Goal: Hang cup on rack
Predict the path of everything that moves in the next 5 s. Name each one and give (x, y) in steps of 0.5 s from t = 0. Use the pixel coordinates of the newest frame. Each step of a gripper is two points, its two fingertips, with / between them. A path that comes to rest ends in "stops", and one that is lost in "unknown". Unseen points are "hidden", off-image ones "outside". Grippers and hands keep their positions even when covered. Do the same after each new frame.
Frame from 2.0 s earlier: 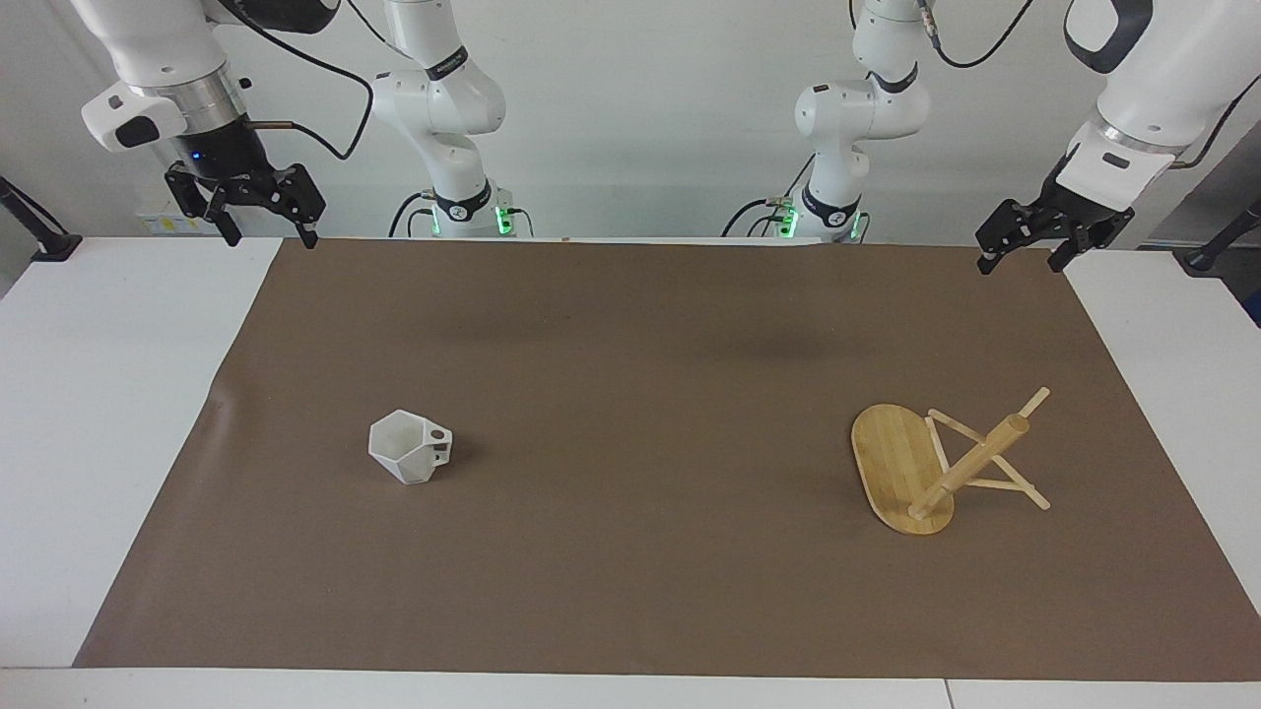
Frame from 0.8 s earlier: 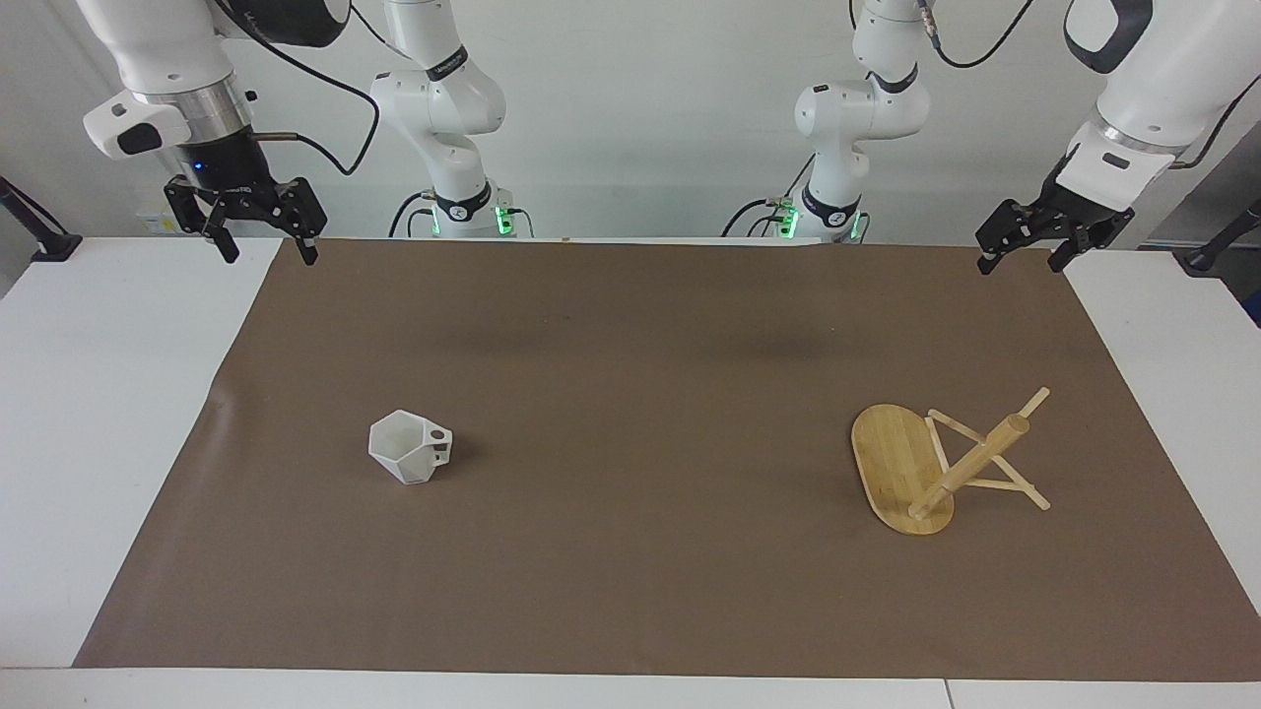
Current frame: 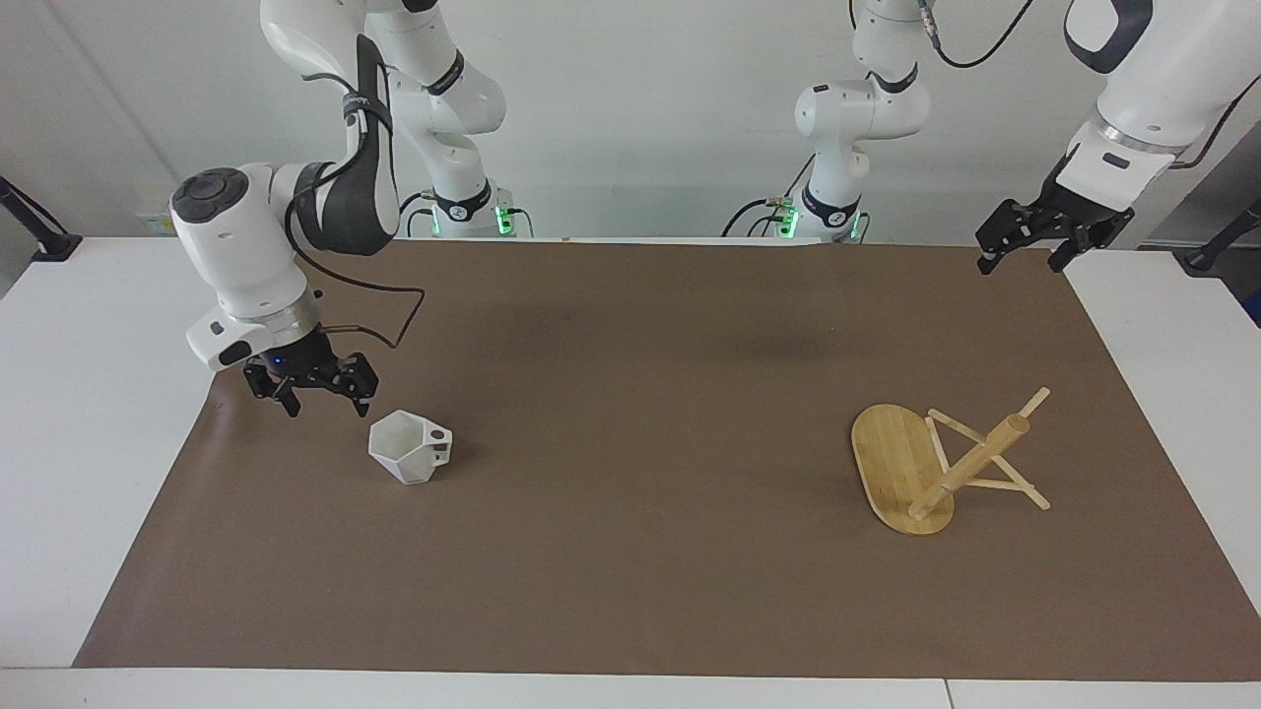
white hexagonal cup: (410, 447) (410, 447) (410, 447) (401, 447) (398, 449) (400, 447) (448, 407) (554, 335) (650, 303) (700, 263) (719, 262)
robot's right gripper: (298, 412)/(362, 411) (323, 433)/(382, 435) (334, 433)/(387, 435) (353, 439)/(371, 440) (362, 440)/(367, 441) (378, 419)/(383, 419) (424, 367)/(429, 366) (502, 324)/(507, 322) (607, 293)/(611, 291) (653, 266)/(658, 262) (671, 275)/(675, 271)

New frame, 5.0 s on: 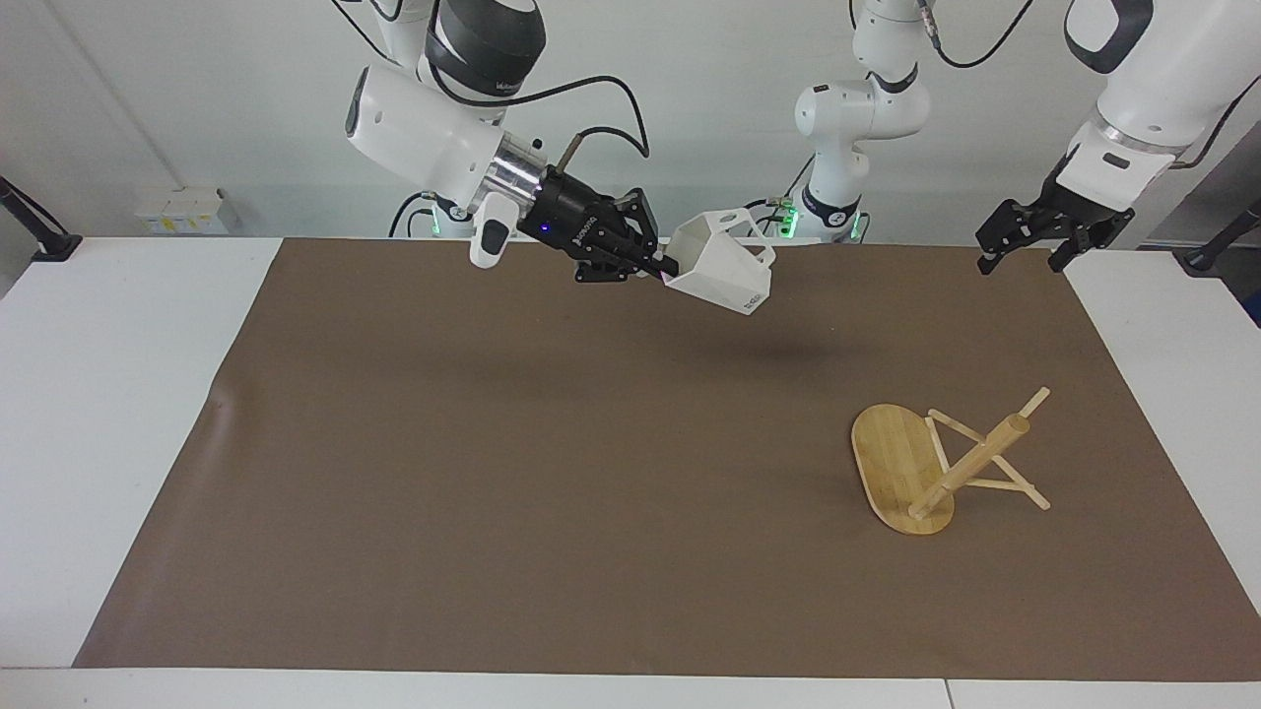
white hexagonal cup: (719, 262) (743, 268) (753, 274) (765, 270) (782, 273) stops
robot's left gripper: (988, 268)/(1054, 265) (988, 268)/(1054, 265) (994, 269)/(1060, 265) (987, 269)/(1057, 273) (964, 268)/(1036, 295) (946, 273)/(1010, 315) (916, 275)/(969, 326) (893, 286)/(935, 340) (829, 287)/(861, 341) (800, 282)/(831, 335) (787, 273)/(818, 328)
robot's right gripper: (671, 275)/(675, 271) (695, 283)/(699, 279) (705, 289)/(708, 285) (719, 285)/(723, 281) (738, 285)/(742, 281) stops

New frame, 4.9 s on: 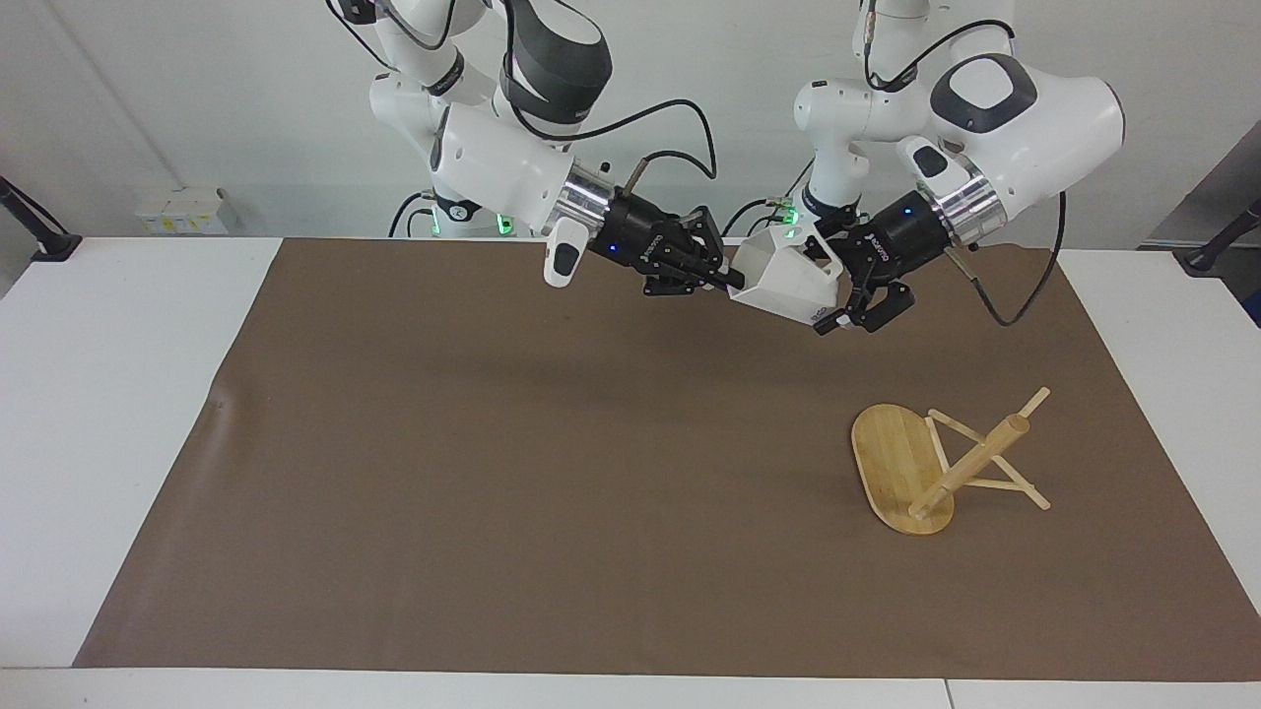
white hexagonal cup: (786, 274) (786, 274) (783, 272) (787, 273) (799, 281) (825, 308) (857, 355) (878, 397) (884, 417) (896, 436) (922, 444)
robot's left gripper: (788, 275)/(819, 329) (786, 267)/(817, 322) (786, 274)/(810, 316) (791, 275)/(815, 317) (803, 281)/(829, 323) (841, 324)/(876, 362) (855, 358)/(900, 386) (863, 377)/(911, 401) (865, 395)/(913, 416) (873, 413)/(921, 433) (895, 423)/(944, 442)
robot's right gripper: (737, 287)/(741, 283) (737, 287)/(741, 283) (735, 290)/(738, 287) (731, 294)/(745, 279) (709, 302)/(752, 258) (689, 316)/(736, 272) (555, 360)/(608, 324) (436, 367)/(498, 338) (341, 354)/(409, 336) (250, 331)/(322, 323) (235, 302)/(303, 304)

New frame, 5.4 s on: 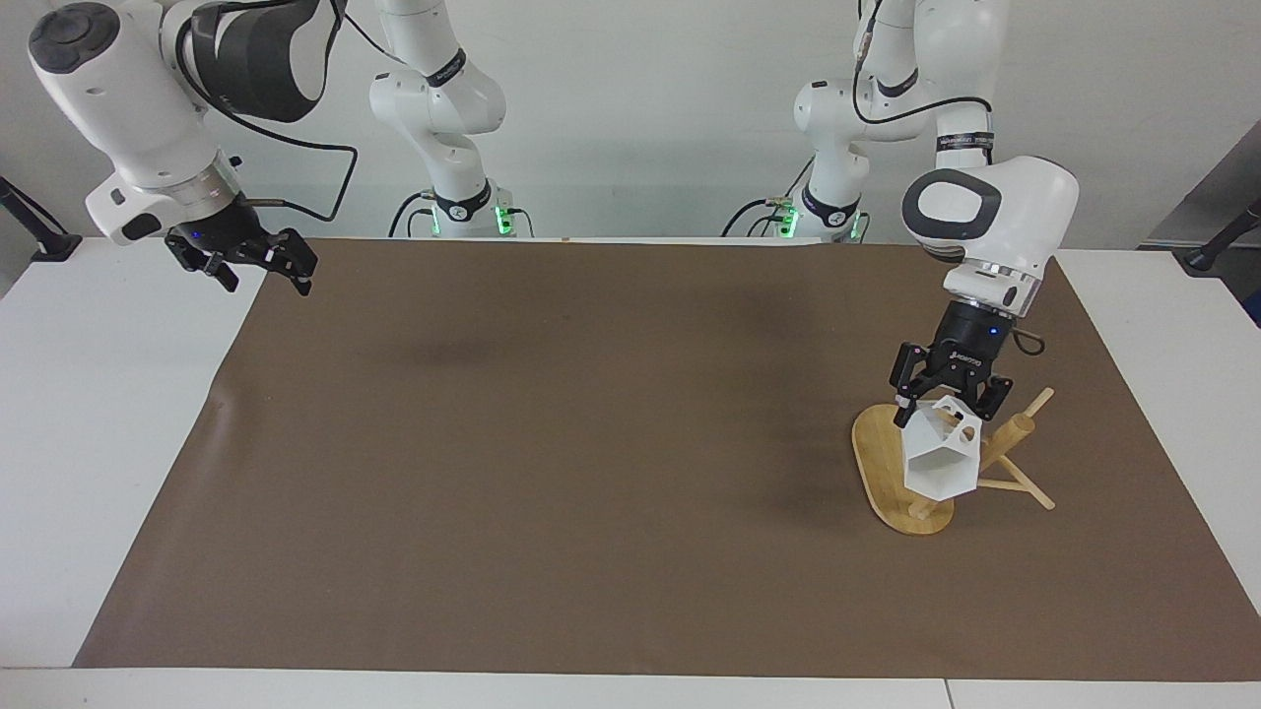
robot's left gripper: (902, 426)/(948, 442) (907, 431)/(946, 442) (903, 432)/(936, 441) (904, 429)/(942, 439) (921, 412)/(973, 427) (976, 332)/(1038, 343) (974, 289)/(1042, 294) (979, 261)/(1051, 267) (991, 265)/(1064, 270) (995, 242)/(1071, 251) (1002, 242)/(1077, 251)
robot's right gripper: (237, 288)/(305, 291) (237, 275)/(305, 278) (251, 276)/(316, 279) (256, 272)/(319, 277) (255, 272)/(318, 277) (254, 271)/(317, 277) (254, 267)/(318, 272) stops

